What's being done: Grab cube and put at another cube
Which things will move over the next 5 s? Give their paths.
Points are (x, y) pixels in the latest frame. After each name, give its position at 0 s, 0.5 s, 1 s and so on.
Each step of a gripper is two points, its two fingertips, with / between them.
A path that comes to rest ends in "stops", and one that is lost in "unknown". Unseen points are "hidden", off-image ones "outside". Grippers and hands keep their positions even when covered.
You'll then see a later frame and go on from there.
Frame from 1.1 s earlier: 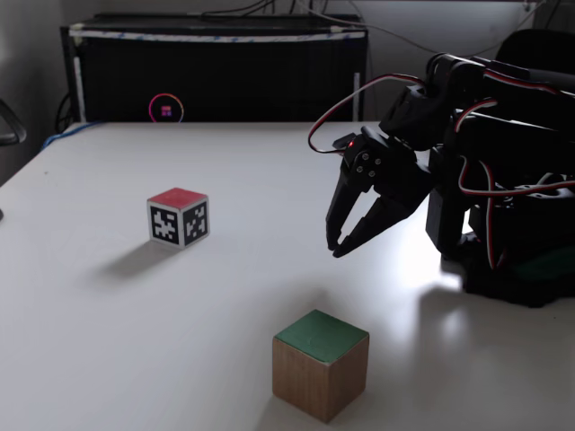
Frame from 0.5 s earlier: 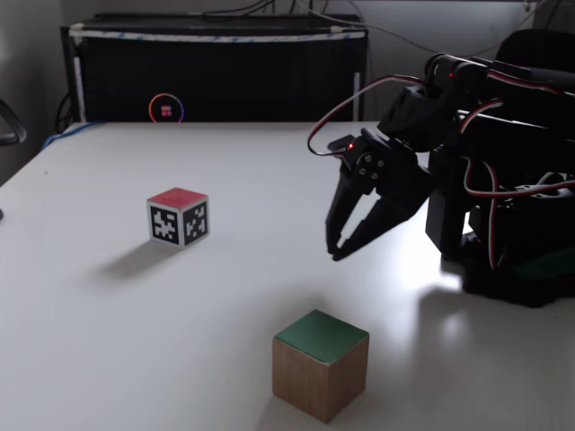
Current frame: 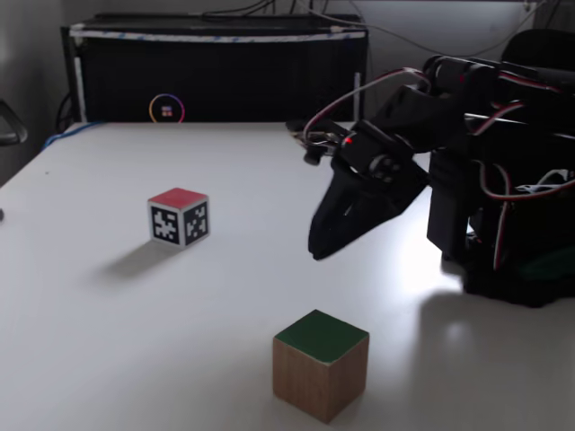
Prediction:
green-topped wooden cube: (321, 365) (321, 365) (321, 365) (321, 365) (321, 365) (315, 366) (287, 270) (248, 141) (220, 124) (191, 147) (180, 159)
gripper: (315, 255)/(313, 254) (311, 214)/(297, 207) (318, 280)/(282, 295) (343, 299)/(299, 325) (344, 332)/(293, 371) (330, 376)/(281, 419) (293, 301)/(249, 315) (269, 149)/(231, 135) (232, 140)/(195, 127) (209, 167)/(171, 157) (195, 178)/(157, 171)

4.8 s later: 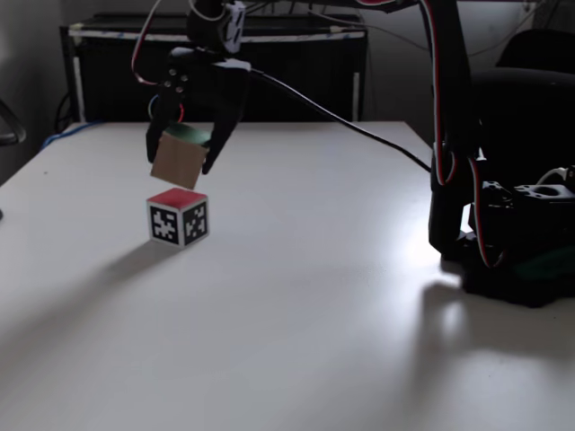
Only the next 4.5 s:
green-topped wooden cube: (181, 156) (179, 164) (180, 169) (183, 170) (185, 171) (181, 177) stops
gripper: (199, 173)/(161, 165) (195, 184)/(157, 177) (199, 186)/(161, 180) (202, 182)/(164, 177) (204, 188)/(167, 184) (205, 178)/(156, 173) (248, 120)/(192, 100) (280, 146)/(279, 144) (292, 228)/(292, 228) (334, 247)/(334, 247)

